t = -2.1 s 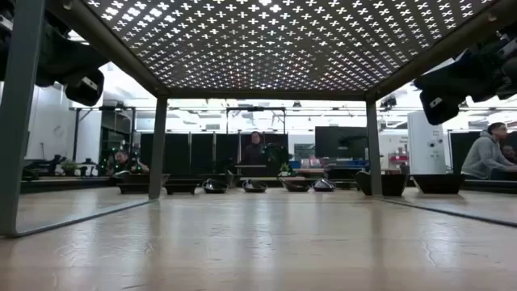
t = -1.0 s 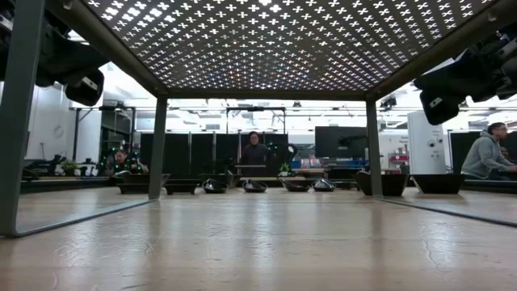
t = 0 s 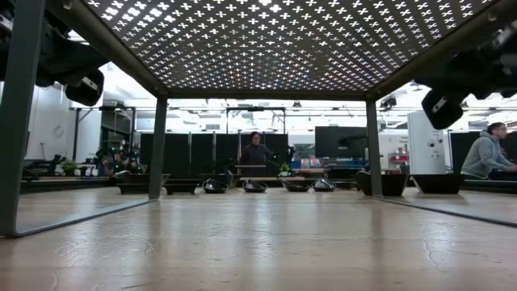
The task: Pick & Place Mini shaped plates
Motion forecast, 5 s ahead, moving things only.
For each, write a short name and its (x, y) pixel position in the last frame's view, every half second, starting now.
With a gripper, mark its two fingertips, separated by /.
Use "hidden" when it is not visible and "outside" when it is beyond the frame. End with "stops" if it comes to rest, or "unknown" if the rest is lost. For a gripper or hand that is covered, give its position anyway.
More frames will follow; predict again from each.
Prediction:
left gripper: (110, 60)/(113, 55) (110, 60)/(113, 55) (110, 57)/(114, 49) (106, 41)/(110, 29) (105, 34)/(104, 21) (103, 26)/(99, 14) (102, 20)/(95, 7) stops
right gripper: (410, 75)/(413, 79) (408, 65)/(411, 74) (417, 60)/(424, 73) (431, 99)/(444, 110) (428, 113)/(439, 121) (425, 127)/(434, 133) (425, 142)/(433, 146) (440, 162)/(446, 162) (443, 177)/(455, 178) (439, 173)/(446, 173) (441, 175)/(452, 175)

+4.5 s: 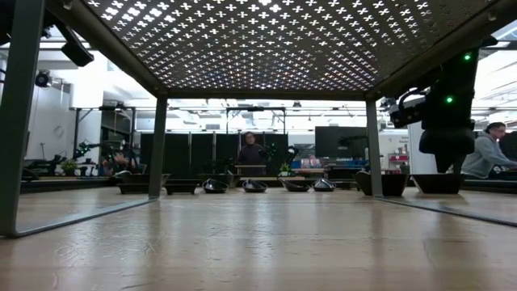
black square mini plate: (438, 184) (438, 184) (438, 184) (440, 184) (429, 165) (390, 118) (364, 80) (351, 52) (347, 48) (344, 44) (343, 43)
right gripper: (439, 173)/(446, 173) (441, 175)/(452, 175) (440, 177)/(453, 178) (447, 185)/(455, 186) (434, 168)/(439, 168) (395, 121)/(400, 120) (374, 80)/(379, 79) (367, 49)/(372, 49) (366, 44)/(370, 44) (364, 39)/(369, 39) (366, 33)/(376, 36)

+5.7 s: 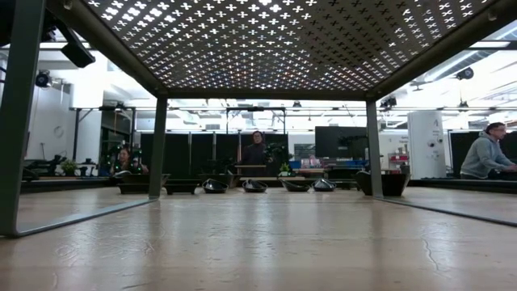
black square mini plate: (381, 184) (381, 184) (381, 184) (381, 184) (381, 184) (381, 184) (387, 182) (389, 156) (374, 96) (354, 51) (344, 32)
right gripper: (370, 25)/(389, 32) (393, 78)/(413, 86) (417, 131)/(436, 139) (408, 152)/(423, 161) (403, 166)/(418, 175) (401, 173)/(415, 181) (406, 175)/(414, 181) (410, 152)/(414, 155) (397, 91)/(401, 94) (383, 45)/(387, 48) (377, 27)/(381, 30)

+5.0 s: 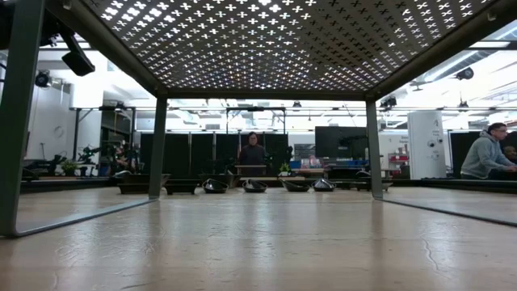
black square mini plate: (343, 43) (343, 43) (343, 43) (343, 43) (334, 42) (330, 41) stops
black square mini plate: (344, 32) (340, 28) (339, 29) (339, 32) (333, 35) stops
left gripper: (105, 27)/(99, 13) (105, 27)/(99, 13) (105, 27)/(99, 13) (105, 27)/(99, 13) (105, 27)/(99, 13) (105, 33)/(100, 17) (113, 49)/(111, 30) (127, 70)/(130, 51) (140, 94)/(148, 81) (146, 126)/(156, 121) (134, 153)/(144, 154)
right gripper: (377, 27)/(381, 30) (374, 23)/(378, 26) (374, 23)/(378, 27) (375, 27)/(379, 30) (368, 27)/(377, 32) (364, 24)/(377, 33) stops

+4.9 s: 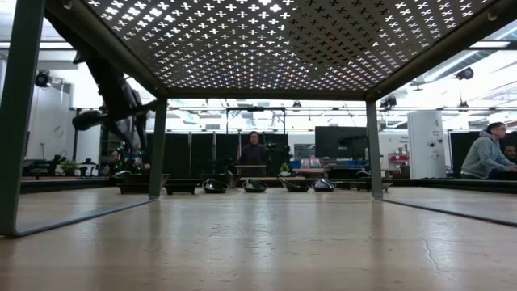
black square mini plate: (145, 184) (145, 184) (145, 184) (151, 184) (162, 141) (176, 89) (192, 56) (211, 42) (218, 35) (224, 29) (233, 25)
left gripper: (135, 150)/(145, 151) (129, 164)/(141, 164) (124, 177)/(137, 177) (132, 180)/(136, 179) (143, 138)/(146, 137) (156, 86)/(158, 84) (166, 52)/(168, 50) (182, 37)/(184, 36) (188, 30)/(190, 28) (192, 24)/(195, 23) (200, 20)/(202, 18)

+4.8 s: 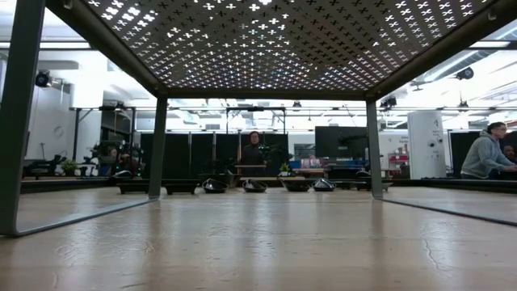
black square mini plate: (330, 41) (330, 41) (330, 41) (330, 41) (330, 41) (330, 41) (330, 41) (330, 41) (330, 41) (321, 41) (318, 41)
black square mini plate: (330, 36) (330, 36) (330, 36) (330, 36) (330, 36) (330, 36) (330, 36) (330, 36) (330, 36) (321, 36) (318, 36)
black square mini plate: (229, 26) (239, 23) (249, 20) (271, 17) (307, 16) (325, 19) (328, 23) (327, 26) (326, 28) (320, 30) (318, 30)
left gripper: (196, 21)/(199, 19) (205, 18)/(208, 17) (214, 15)/(217, 14) (236, 13)/(238, 11) (271, 12)/(273, 11) (288, 15)/(290, 13) (290, 19)/(293, 17) (289, 22)/(292, 20) (288, 24)/(291, 22) (277, 28)/(286, 20) (240, 22)/(253, 10)
right gripper: (364, 23)/(378, 32) (364, 23)/(378, 32) (364, 23)/(378, 32) (364, 23)/(378, 32) (364, 23)/(378, 32) (364, 23)/(378, 32) (364, 23)/(378, 32) (364, 23)/(378, 32) (364, 23)/(378, 32) (362, 19)/(377, 29) (369, 12)/(384, 23)

